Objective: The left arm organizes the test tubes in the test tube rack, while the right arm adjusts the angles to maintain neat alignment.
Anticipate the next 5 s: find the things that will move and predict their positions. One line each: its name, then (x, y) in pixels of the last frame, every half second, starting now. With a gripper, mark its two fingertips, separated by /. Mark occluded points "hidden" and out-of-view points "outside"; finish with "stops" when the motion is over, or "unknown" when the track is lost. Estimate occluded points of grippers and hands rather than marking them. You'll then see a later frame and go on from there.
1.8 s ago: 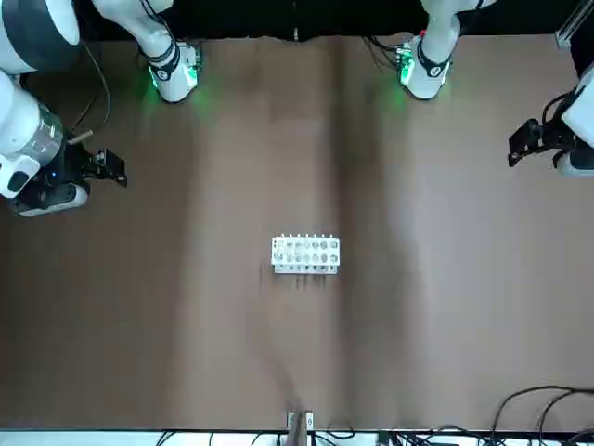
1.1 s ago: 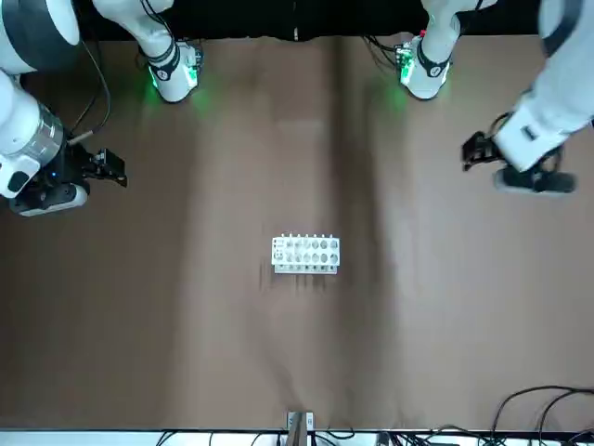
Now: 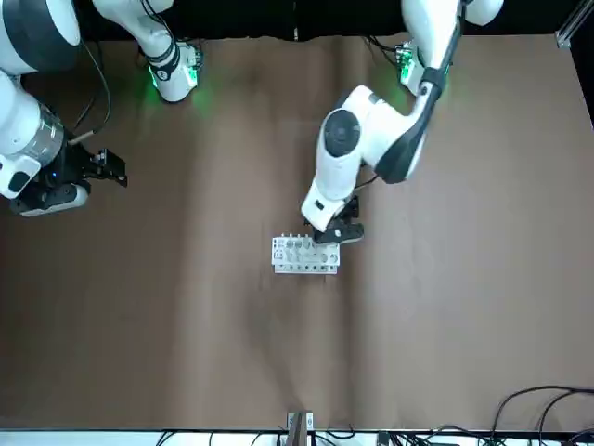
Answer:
left gripper: (125, 186)/(123, 173) (126, 186)/(124, 173) (126, 186)/(124, 173) (126, 186)/(124, 173) (126, 186)/(124, 173) (127, 186)/(125, 173) (127, 186)/(125, 173) (125, 186)/(124, 173) (117, 188)/(115, 174) (102, 186)/(98, 172) (97, 182)/(93, 168)
right gripper: (313, 232)/(307, 223) (298, 238)/(292, 230) (297, 243)/(291, 235) (296, 247)/(290, 238) (295, 248)/(289, 240) (295, 248)/(290, 240) (295, 248)/(290, 240) (296, 248)/(291, 241) stops

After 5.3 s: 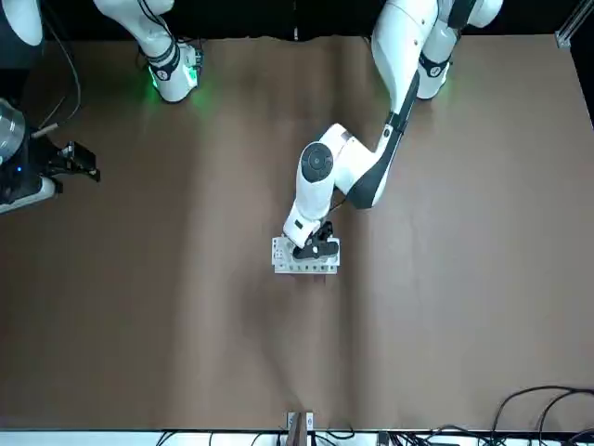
left gripper: (98, 181)/(95, 167) (101, 180)/(98, 166) (102, 180)/(98, 166) (102, 180)/(99, 166) (106, 179)/(102, 165) (109, 179)/(105, 165) stops
right gripper: (297, 249)/(294, 244) (297, 249)/(294, 245) (297, 249)/(294, 245) (297, 249)/(294, 245) (296, 248)/(293, 244) (295, 244)/(292, 240) (294, 238)/(291, 234) (293, 233)/(291, 230) (296, 230)/(293, 226) (297, 233)/(294, 229) (298, 237)/(295, 233)

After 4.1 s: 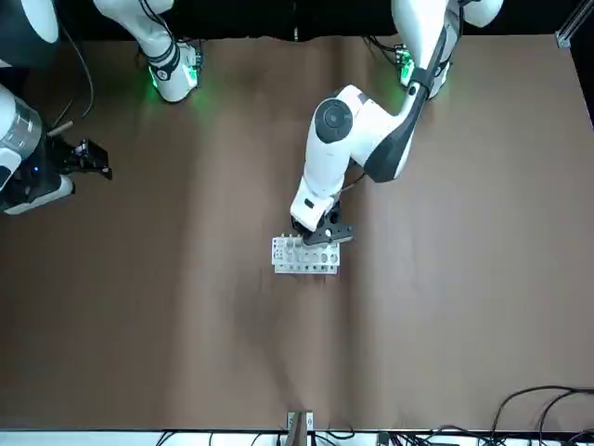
left gripper: (111, 179)/(108, 165) (111, 179)/(108, 165) (111, 179)/(108, 165) (111, 179)/(108, 165) (111, 179)/(108, 165) (112, 179)/(109, 165) (113, 178)/(110, 164) (113, 178)/(110, 164) (113, 178)/(110, 164) (142, 174)/(140, 160) (194, 167)/(193, 153)
right gripper: (297, 230)/(294, 226) (297, 234)/(295, 230) (298, 238)/(295, 234) (298, 242)/(295, 238) (297, 242)/(294, 239) (296, 241)/(294, 238) (296, 241)/(293, 237) (297, 243)/(292, 235) (297, 245)/(292, 234) (339, 237)/(334, 224) (407, 213)/(404, 199)

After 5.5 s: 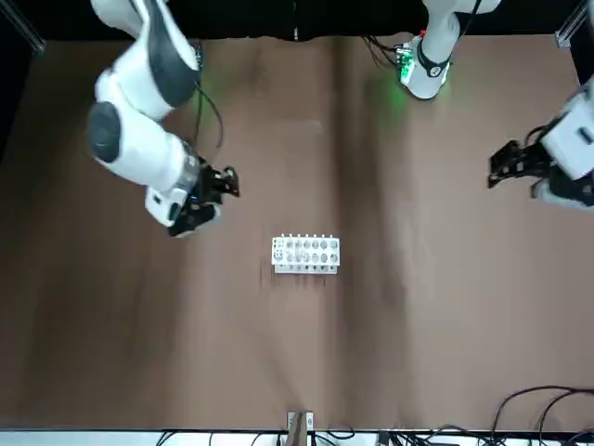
left gripper: (238, 196)/(236, 183) (270, 226)/(272, 214) (296, 251)/(300, 241) (302, 260)/(305, 251) (306, 256)/(310, 247) (309, 253)/(312, 245) (311, 250)/(313, 242) stops
right gripper: (489, 188)/(491, 172) (502, 179)/(504, 164) (509, 173)/(511, 158) (504, 173)/(506, 158) (502, 173)/(504, 158) stops

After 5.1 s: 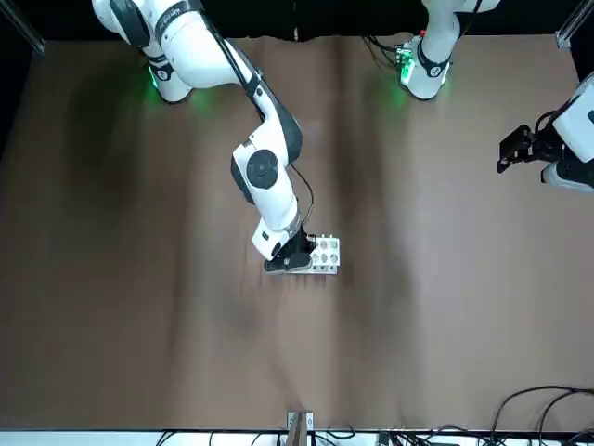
left gripper: (314, 247)/(316, 243) (314, 247)/(316, 243) (315, 246)/(316, 242) (313, 241)/(315, 238) (311, 239)/(313, 236) (308, 235)/(310, 231) (309, 227)/(311, 223) (312, 220)/(314, 216) (313, 225)/(314, 221) (311, 230)/(313, 226) (309, 233)/(311, 229)

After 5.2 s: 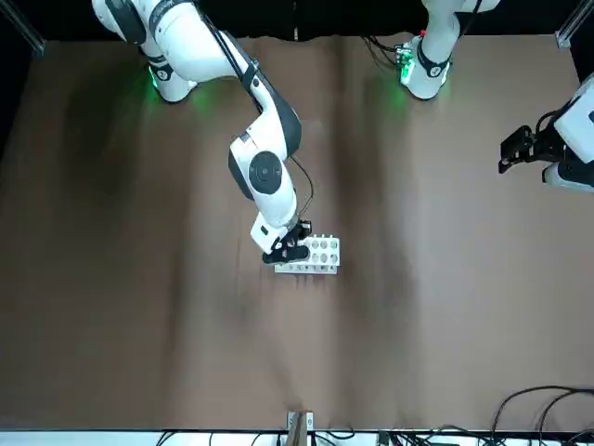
left gripper: (309, 233)/(311, 230) (309, 234)/(311, 231) (308, 235)/(310, 232) (308, 236)/(310, 232) (309, 237)/(312, 230) (310, 236)/(313, 228) (313, 234)/(316, 226) (303, 224)/(307, 215) (247, 224)/(251, 214) (176, 244)/(181, 231) (118, 229)/(117, 214)
right gripper: (500, 173)/(502, 158) (500, 173)/(501, 158) (499, 173)/(501, 158) (497, 174)/(499, 159) (494, 176)/(496, 161) (489, 177)/(490, 162) stops

